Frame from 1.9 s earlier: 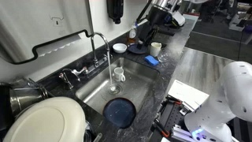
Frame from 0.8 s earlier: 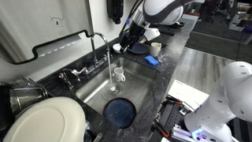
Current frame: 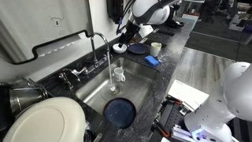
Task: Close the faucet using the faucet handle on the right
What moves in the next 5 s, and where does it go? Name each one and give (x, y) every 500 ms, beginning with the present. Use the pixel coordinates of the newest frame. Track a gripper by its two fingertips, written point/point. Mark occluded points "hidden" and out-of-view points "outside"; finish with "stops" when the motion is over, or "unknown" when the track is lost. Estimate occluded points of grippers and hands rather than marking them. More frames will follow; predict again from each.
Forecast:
gripper: (127, 42)/(120, 47) (123, 46)/(116, 50) (122, 47)/(115, 51) (119, 53)/(112, 57) (118, 52)/(111, 55) (116, 53)/(109, 56) (120, 50)/(112, 54) (122, 47)/(114, 52) (120, 47)/(112, 51) (120, 47)/(112, 51) (121, 48)/(113, 51)

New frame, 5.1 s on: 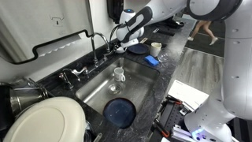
gripper: (124, 49)/(115, 52) (134, 55)/(127, 59) (130, 66)/(124, 71) (127, 73)/(120, 78) (130, 72)/(124, 77) (127, 75)/(122, 81) (127, 76)/(120, 81) (126, 77)/(122, 80) stops

